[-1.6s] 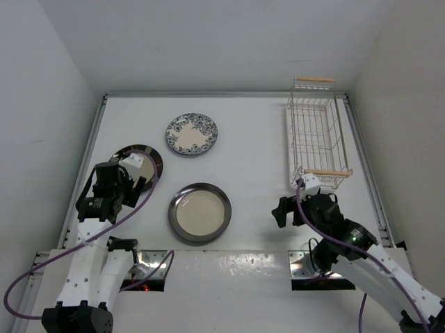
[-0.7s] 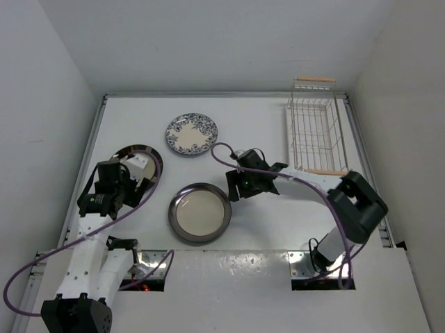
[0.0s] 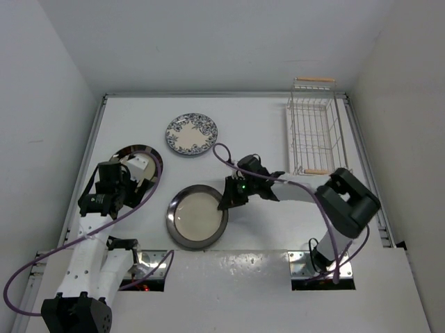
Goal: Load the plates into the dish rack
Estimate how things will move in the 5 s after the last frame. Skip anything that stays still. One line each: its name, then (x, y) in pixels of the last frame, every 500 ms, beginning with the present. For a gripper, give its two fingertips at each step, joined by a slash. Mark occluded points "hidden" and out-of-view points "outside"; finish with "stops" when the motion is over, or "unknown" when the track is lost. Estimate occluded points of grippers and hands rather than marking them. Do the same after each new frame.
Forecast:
silver-rimmed cream plate: (197, 216) (264, 179) (331, 142) (334, 143) (336, 144) (336, 144) hidden (336, 144) (336, 144) (336, 144) hidden
dark striped-rim plate: (135, 169) (135, 169) (135, 169) (135, 169) (135, 169) (138, 171) (161, 181) (179, 191) (191, 190) (210, 176) (290, 103)
robot's left gripper: (115, 186)/(136, 196) (117, 170)/(139, 180) (118, 172)/(140, 181) (119, 171)/(141, 181) (106, 165)/(130, 171) (106, 183)/(121, 180) (136, 181)/(136, 181) (171, 171)/(171, 171) (175, 170)/(175, 170) (158, 148)/(172, 163) (124, 137)/(148, 146)
robot's right gripper: (219, 207)/(220, 207) (297, 102)/(298, 102) (349, 131)/(351, 130) (345, 137)/(350, 136) (329, 133)/(356, 130) (318, 129)/(347, 124) (289, 144)/(313, 137) (216, 181)/(231, 170) (200, 186)/(200, 186) (222, 169)/(223, 169) (315, 92)/(316, 92)

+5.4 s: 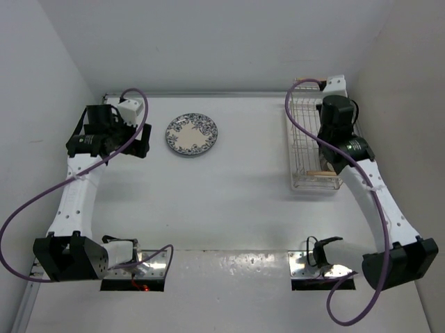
blue floral plate: (191, 134) (191, 134) (191, 134) (191, 134) (194, 138) (209, 160) (211, 181) (214, 171) (263, 94) (307, 113) (305, 136)
robot's left gripper: (124, 139)/(148, 147) (124, 143)/(148, 150) (127, 143)/(150, 151) (155, 142)/(172, 143) (173, 136)/(178, 136) (191, 150)/(191, 150) (202, 159)/(202, 159) (188, 141)/(194, 150) (141, 122)/(156, 126) (141, 131)/(156, 134) (142, 132)/(156, 134)
robot's right gripper: (340, 115)/(341, 115) (335, 132)/(336, 132) (318, 135)/(337, 132) (314, 119)/(342, 114) (303, 122)/(331, 116) (256, 147)/(275, 138) (222, 181)/(233, 177) (232, 170)/(233, 170) (287, 103)/(288, 103) (323, 120)/(325, 120) (320, 143)/(322, 143)

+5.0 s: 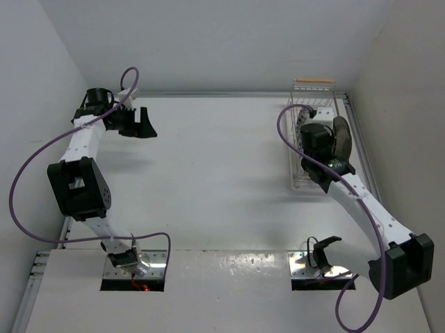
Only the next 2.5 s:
blue floral plate: (305, 136) (306, 142) stops
robot's left gripper: (142, 132)/(156, 134) (141, 133)/(156, 135) (141, 133)/(156, 135) (136, 132)/(152, 135) (126, 169)/(145, 176) (121, 191)/(142, 201)
robot's right gripper: (320, 143)/(322, 143) (317, 150)/(319, 150) (307, 141)/(320, 142) (295, 127)/(325, 123) (284, 196)/(308, 194) (287, 207)/(308, 209)

